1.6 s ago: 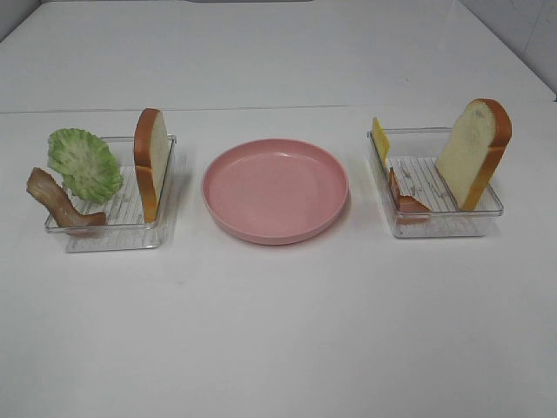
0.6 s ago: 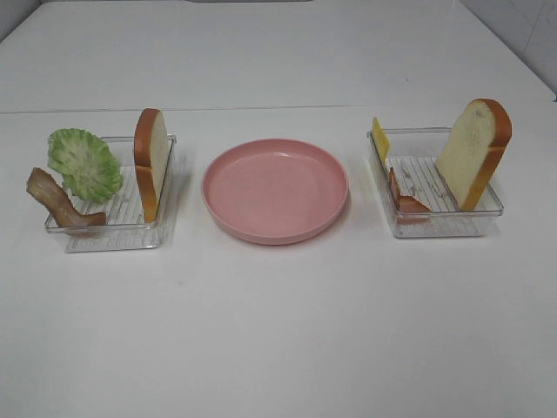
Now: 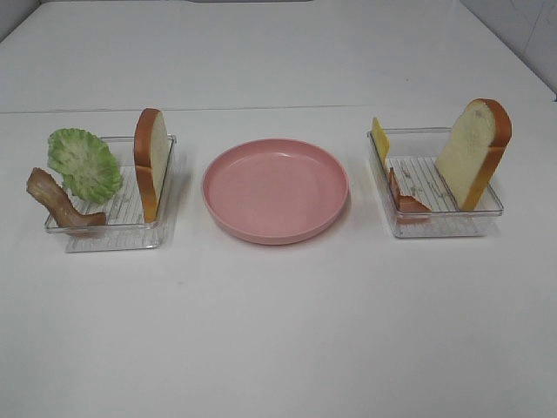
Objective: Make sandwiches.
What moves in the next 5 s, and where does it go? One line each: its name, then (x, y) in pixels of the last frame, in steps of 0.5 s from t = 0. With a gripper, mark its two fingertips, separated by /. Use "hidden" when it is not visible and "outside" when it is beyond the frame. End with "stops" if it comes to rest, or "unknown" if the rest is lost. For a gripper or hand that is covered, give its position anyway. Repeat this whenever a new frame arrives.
bread slice: (151, 164) (151, 164) (151, 164) (151, 164) (151, 164) (151, 164) (151, 164) (150, 165) (169, 117) (240, 95) (277, 145)
left gripper: outside outside outside outside (101, 98)/(174, 98) (117, 136)/(180, 139) (130, 150)/(176, 153) (133, 142)/(158, 152) (150, 91)/(175, 101) (208, 75)/(238, 77) (241, 131)/(273, 128)

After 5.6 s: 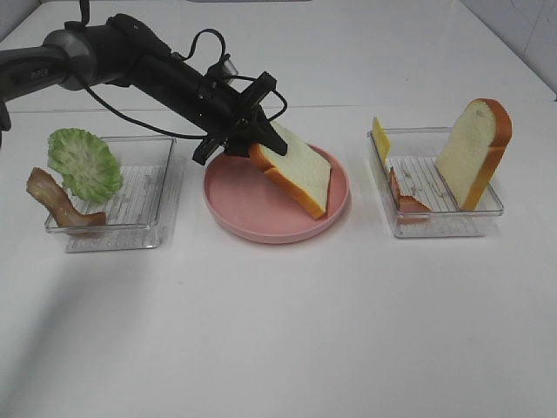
bread slice: (291, 169) (282, 173) (277, 179) (272, 186) stops
green lettuce leaf: (84, 165) (84, 165) (84, 165) (84, 165) (84, 165) (84, 165) (84, 165) (84, 165) (84, 165) (83, 161) (91, 144)
left gripper: (253, 157)/(285, 153) (242, 167)/(299, 144) (219, 126)/(276, 106) (195, 83)/(249, 66) (112, 57)/(173, 46) (20, 42)/(89, 38) (1, 126)/(67, 121) (24, 162)/(78, 159) (44, 159)/(76, 159) (58, 146)/(70, 150) (72, 127)/(82, 130)

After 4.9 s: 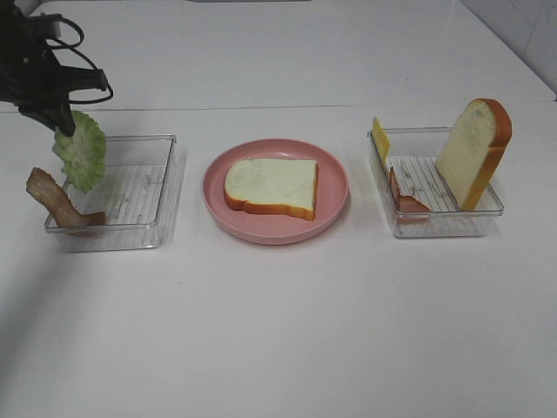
green lettuce leaf: (80, 150) (162, 107) (236, 76) (258, 114) (280, 152) (275, 171) (269, 174) (266, 177) stops
left gripper: (61, 132)/(71, 136) (145, 92)/(156, 93) (221, 62)/(234, 61) (243, 99)/(257, 98) (266, 136)/(279, 135) (247, 158)/(288, 143) (196, 136)/(254, 126) (142, 107)/(208, 109) (74, 103)/(144, 98) (5, 130)/(67, 127) (0, 166)/(62, 164)

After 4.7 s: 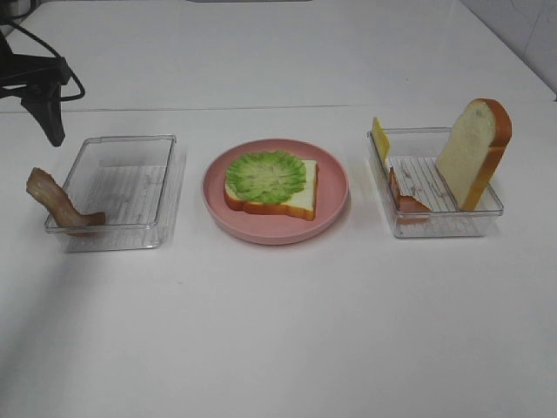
brown bacon strip: (63, 206) (63, 206) (63, 206) (65, 203) (94, 167) (200, 121) (279, 123) (292, 168) (279, 180) (278, 185) (278, 185)
left gripper: (0, 149)/(57, 146) (1, 175)/(64, 173) (18, 199)/(68, 195) (42, 186)/(51, 191) (82, 147)/(91, 150) (187, 105)/(198, 103) (269, 110)/(280, 105) (275, 157)/(287, 152) (236, 174)/(268, 156) (174, 130)/(222, 107) outside

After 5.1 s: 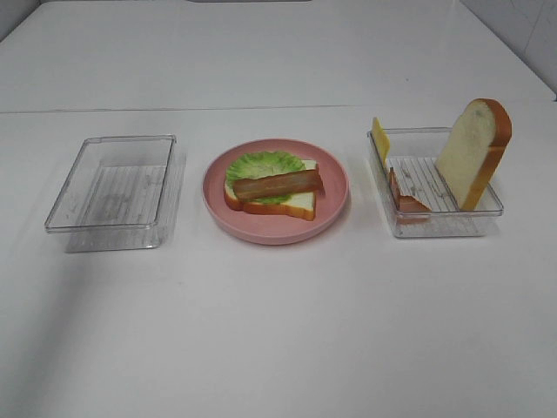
right gripper: outside outside outside outside outside (520, 100)/(555, 110) (485, 105)/(532, 115) (434, 126)/(487, 133) (397, 158)/(442, 160) (376, 181)/(416, 179) (377, 190)/(410, 189)

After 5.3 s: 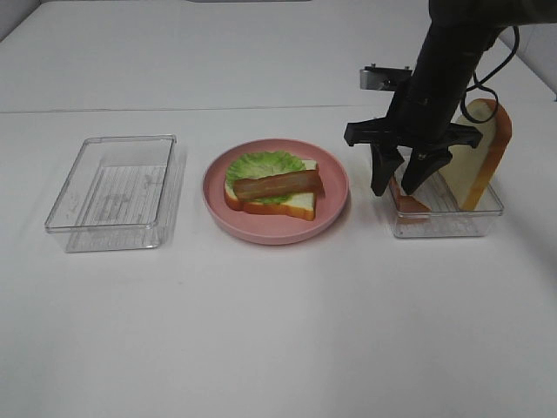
pinkish bacon strip: (406, 199) (406, 189) (381, 143) (323, 119) (296, 136) (269, 153) (257, 173) (267, 191) (272, 196) stops
right gripper: (378, 195)/(407, 194) (392, 183)/(400, 177) (380, 130)/(389, 125) (327, 99)/(338, 95) (302, 121)/(314, 118) (278, 144)/(290, 141) (264, 158)/(285, 162) (280, 144)/(325, 155) (325, 108)/(379, 115) (363, 92)/(411, 97) (366, 130)/(405, 131)

